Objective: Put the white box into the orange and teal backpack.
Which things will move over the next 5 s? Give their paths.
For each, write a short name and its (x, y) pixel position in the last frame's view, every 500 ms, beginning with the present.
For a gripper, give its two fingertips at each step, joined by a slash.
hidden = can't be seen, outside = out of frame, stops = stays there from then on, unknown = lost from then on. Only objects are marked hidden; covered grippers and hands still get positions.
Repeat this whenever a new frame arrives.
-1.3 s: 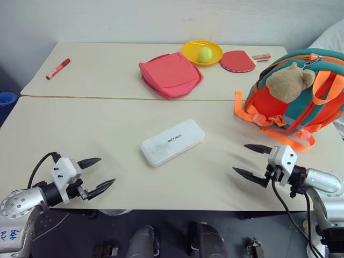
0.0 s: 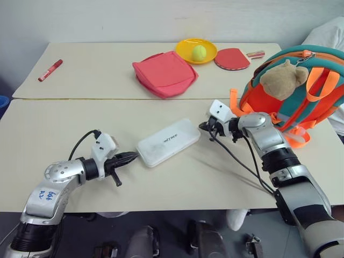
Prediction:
white plastic box: (171, 142) (172, 148) (174, 152) (177, 155) (179, 159) (177, 158) (176, 153) (177, 161) (170, 169) (144, 142) (118, 115)
orange and teal backpack: (299, 95) (299, 95) (299, 95) (299, 95) (299, 95) (299, 95) (299, 95) (299, 95) (289, 96) (257, 110) (225, 125)
tan plush bear keychain: (289, 83) (289, 83) (289, 83) (289, 83) (289, 83) (289, 83) (289, 83) (289, 83) (274, 83) (233, 102) (192, 121)
left gripper: (138, 154)/(138, 155) (139, 153)/(139, 155) (144, 152)/(143, 156) (151, 151)/(148, 158) (157, 150)/(154, 159) (164, 153)/(160, 159) (166, 154)/(163, 157) (163, 165)/(162, 164) (155, 175)/(155, 171) (132, 150)/(130, 150) (108, 126)/(106, 128)
right gripper: (199, 125)/(198, 127) (204, 142)/(204, 144) (208, 149)/(207, 151) (210, 153)/(210, 155) (213, 157)/(213, 159) (214, 163)/(214, 165) (243, 165)/(236, 171) (285, 137)/(268, 149) (284, 116)/(266, 122) (255, 136)/(241, 144) (225, 156)/(216, 165)

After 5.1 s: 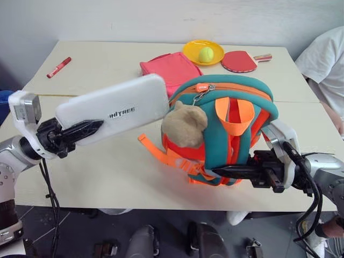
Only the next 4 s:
orange and teal backpack: (218, 128) (223, 130) (230, 133) (234, 134) (236, 131) (232, 130) (225, 129) stops
tan plush bear keychain: (184, 125) (187, 129) (191, 132) (191, 135) (194, 128) (184, 112) (157, 130) (155, 133) (157, 133)
left gripper: (104, 121)/(101, 124) (159, 118)/(156, 121) (224, 118)/(222, 123) (193, 109)/(191, 134) (186, 105)/(183, 140) (173, 104)/(174, 120) (150, 127)/(152, 134) (127, 139)/(134, 152) (99, 159)/(110, 178)
right gripper: (219, 160)/(211, 170) (218, 160)/(211, 170) (217, 162)/(210, 171) (217, 159)/(209, 168) (217, 155)/(209, 162) (216, 153)/(208, 160) (218, 154)/(211, 160) (253, 155)/(240, 170) (299, 171)/(282, 195)

